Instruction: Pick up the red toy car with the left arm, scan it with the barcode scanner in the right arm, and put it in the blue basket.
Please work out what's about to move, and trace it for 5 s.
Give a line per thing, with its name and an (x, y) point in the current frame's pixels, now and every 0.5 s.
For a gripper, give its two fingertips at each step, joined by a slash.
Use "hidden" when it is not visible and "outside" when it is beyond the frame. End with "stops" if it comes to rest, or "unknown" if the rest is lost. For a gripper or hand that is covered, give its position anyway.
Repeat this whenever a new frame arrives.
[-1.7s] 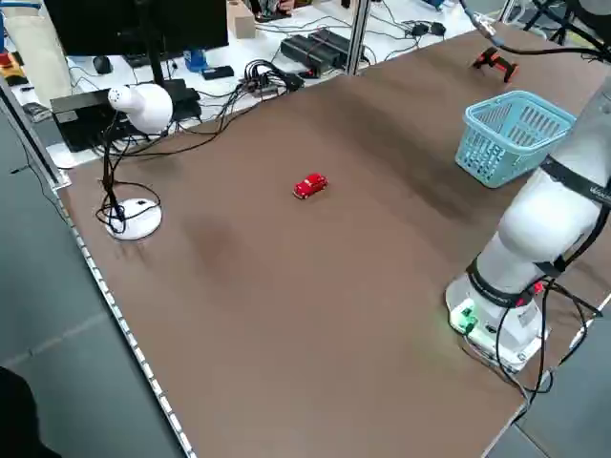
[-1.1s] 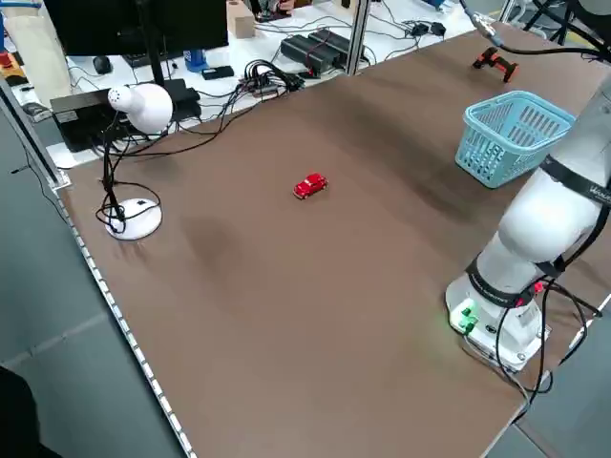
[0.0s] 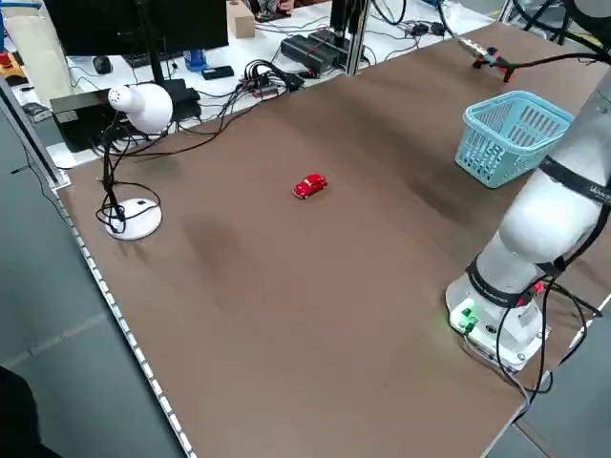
red toy car: (310, 186) (310, 186) (310, 186) (310, 186) (310, 186) (310, 186) (310, 186) (310, 186) (312, 180) (315, 164) (319, 149)
red and black clamp: (495, 64) (495, 64) (495, 64) (495, 64) (495, 64) (495, 64) (495, 64) (495, 64) (495, 62) (496, 56) (497, 51)
robot's left gripper: (353, 34)/(340, 46) (337, 66)/(338, 82) (320, 95)/(330, 113) (314, 112)/(327, 129) (302, 137)/(319, 153) (303, 159)/(320, 173) (305, 175)/(322, 190) (301, 179)/(318, 194) (299, 183)/(316, 198) (302, 187)/(311, 195) (309, 152)/(319, 161)
robot's right gripper: outside outside outside (529, 7)/(518, 11) (516, 25)/(505, 30) (505, 41)/(494, 47) (503, 57)/(492, 62) (501, 61)/(493, 65) (499, 62)/(494, 65) (500, 62)/(495, 64) (501, 51)/(497, 52)

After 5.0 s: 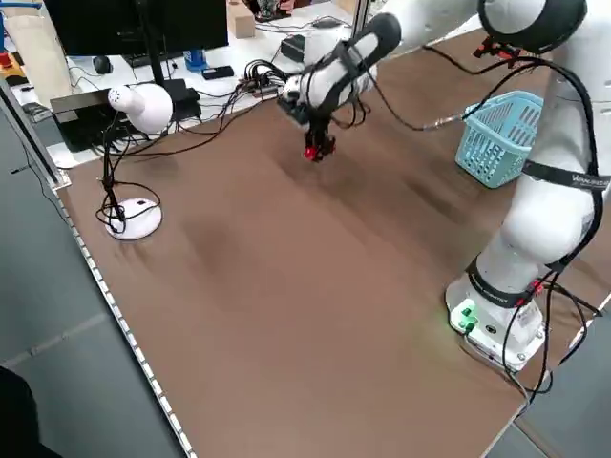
red toy car: (319, 149) (352, 113) (386, 84) (419, 70) (450, 65) (451, 66) (453, 67) (468, 69) (486, 72) (504, 75) (511, 94)
red and black clamp: (497, 51) (492, 47) (486, 43) (484, 40) (487, 39) (491, 45) (496, 51) hidden hidden hidden hidden
robot's left gripper: (309, 152)/(319, 161) (342, 107)/(351, 116) (376, 85)/(386, 93) (411, 71)/(422, 77) (438, 69)/(449, 76) (442, 72)/(453, 78) (442, 71)/(453, 77) (442, 75)/(453, 81) (446, 71)/(456, 78) (494, 81)/(505, 88) (517, 107)/(530, 115)
robot's right gripper: (501, 51)/(497, 52) (495, 47)/(491, 47) (498, 45)/(497, 40) (493, 42)/(494, 35) (492, 43)/(494, 35) (493, 45)/(496, 37) (499, 60)/(501, 52) (511, 53)/(514, 45) (510, 44)/(512, 38) (525, 12)/(525, 11) (512, 12)/(510, 12)

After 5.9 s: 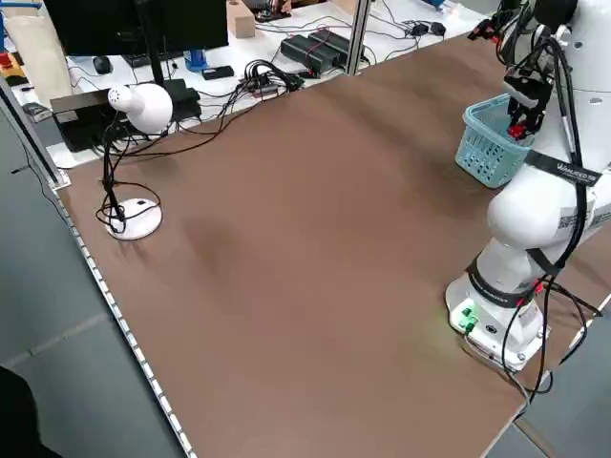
red toy car: (522, 127) hidden hidden hidden hidden hidden (504, 153) stops
red and black clamp: (490, 33) (487, 41) (484, 49) (482, 53) stops
robot's left gripper: (512, 130)/(522, 138) (513, 138)/(523, 146) (505, 147)/(514, 155) (501, 147)/(509, 155) (499, 148)/(508, 156) (499, 146)/(509, 156) (497, 142)/(508, 152) (502, 126)/(513, 136) (491, 90)/(503, 104) (463, 56)/(473, 69) (426, 25)/(426, 39)
robot's right gripper: (494, 35)/(490, 37) (490, 45)/(485, 47) (487, 51)/(483, 53) (485, 54)/(481, 55) (488, 53)/(480, 56) (493, 43)/(483, 47) (518, 6)/(507, 10) outside outside outside outside

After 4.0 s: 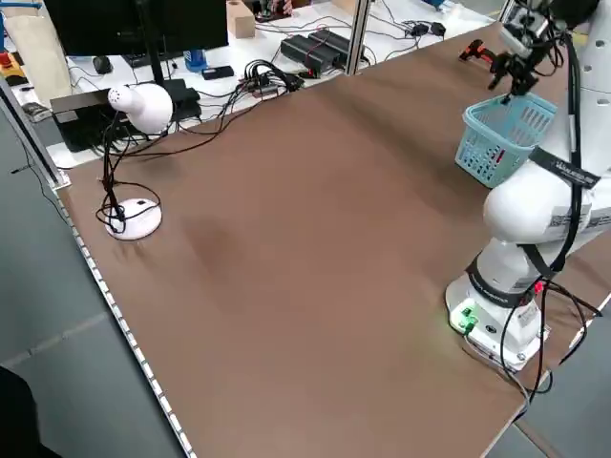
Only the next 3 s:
robot's left gripper: (491, 90)/(503, 104) (463, 56)/(473, 69) (426, 25)/(426, 39) (407, 16)/(388, 29) outside/(363, 1) outside/(356, 3) (381, 1)/(352, 7)

